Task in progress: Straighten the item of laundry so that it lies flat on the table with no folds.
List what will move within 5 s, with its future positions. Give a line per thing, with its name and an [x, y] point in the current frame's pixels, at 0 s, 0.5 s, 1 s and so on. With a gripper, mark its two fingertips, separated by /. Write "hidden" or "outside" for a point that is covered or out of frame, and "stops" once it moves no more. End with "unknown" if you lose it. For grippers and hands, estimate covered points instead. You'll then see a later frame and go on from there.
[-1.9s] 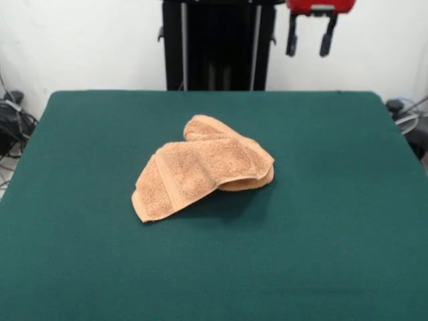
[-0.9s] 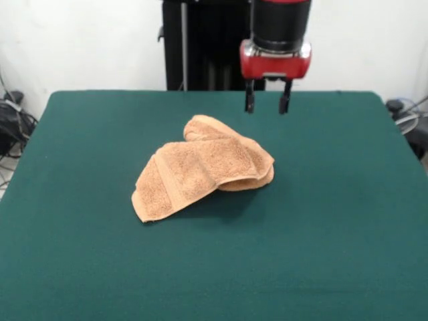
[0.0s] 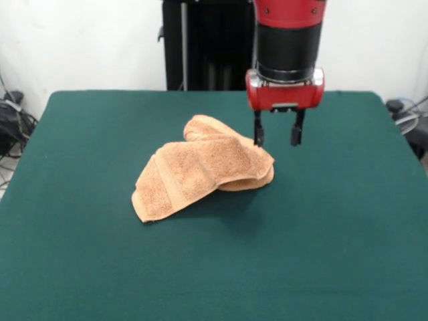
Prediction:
orange towel: [203, 167] [203, 167] [203, 167] [203, 167] [207, 167] [216, 168] [222, 169] stops
gripper: [293, 147]/[266, 148] [280, 182]/[252, 184] [217, 205]/[191, 207] [172, 192]/[146, 195] [199, 187]/[175, 191] [233, 187]/[210, 193] [238, 193]/[225, 197] [232, 196]/[232, 196] [234, 196]/[234, 196] [250, 193]/[228, 199] [250, 193]/[228, 199]

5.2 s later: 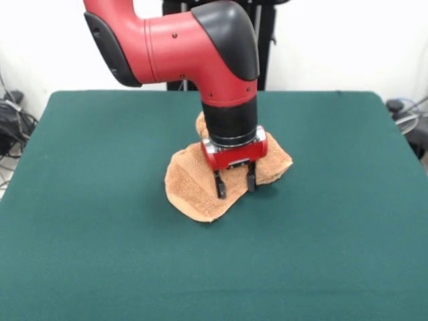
orange towel: [223, 169] [225, 157] [221, 158] [219, 159] [216, 156] [213, 149] [205, 140] [194, 130] stops
gripper: [250, 192]/[228, 199] [247, 160]/[225, 166] [244, 150]/[221, 156] [236, 153]/[215, 159] [232, 153]/[211, 159] [227, 150]/[206, 155] [214, 138]/[193, 143] [166, 100]/[145, 103] [132, 79]/[111, 82] [135, 86]/[113, 89] [179, 79]/[157, 83]

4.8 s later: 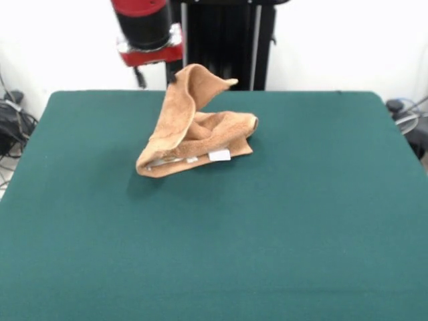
orange towel: [193, 128] [194, 129] [194, 129] [194, 129] [190, 127] [176, 126] [144, 124] [140, 128] [140, 130] [142, 134] [142, 135]
gripper: [176, 80]/[154, 85] [220, 59]/[196, 64] [251, 89]/[228, 95] [280, 141]/[259, 148] [276, 146]/[256, 153] [260, 140]/[240, 147] [229, 113]/[209, 119] [219, 105]/[198, 110] [224, 101]/[202, 107] [239, 96]/[216, 102] [277, 110]/[254, 117]

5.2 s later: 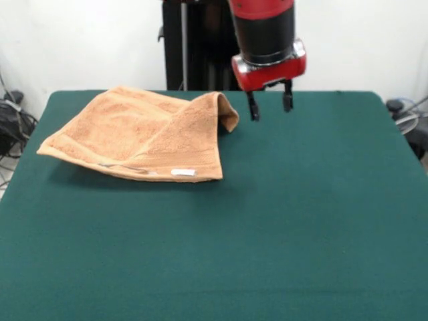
gripper: [285, 110]/[261, 118] [284, 137]/[260, 144] [302, 164]/[277, 172] [322, 156]/[295, 166] [313, 164]/[283, 173] [251, 191]/[221, 198] [192, 184]/[166, 189] [195, 181]/[172, 187] [198, 185]/[177, 191] [198, 185]/[177, 191] [186, 190]/[186, 190]

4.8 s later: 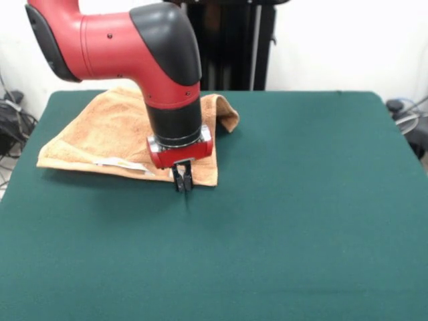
gripper: [186, 190]/[186, 190] [186, 190]/[186, 190] [193, 187]/[193, 187] [230, 181]/[209, 188] [233, 179]/[211, 186] [232, 176]/[211, 184] [234, 167]/[212, 175] stops

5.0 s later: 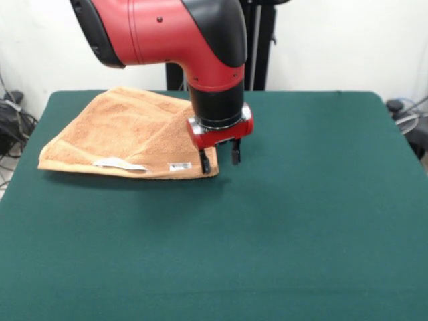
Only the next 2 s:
orange towel: [142, 136] [142, 136] [140, 136] [134, 139] [132, 139]
gripper: [234, 165]/[213, 172] [234, 165]/[213, 172] [232, 164]/[211, 172] [196, 164]/[174, 170] [188, 162]/[166, 168]

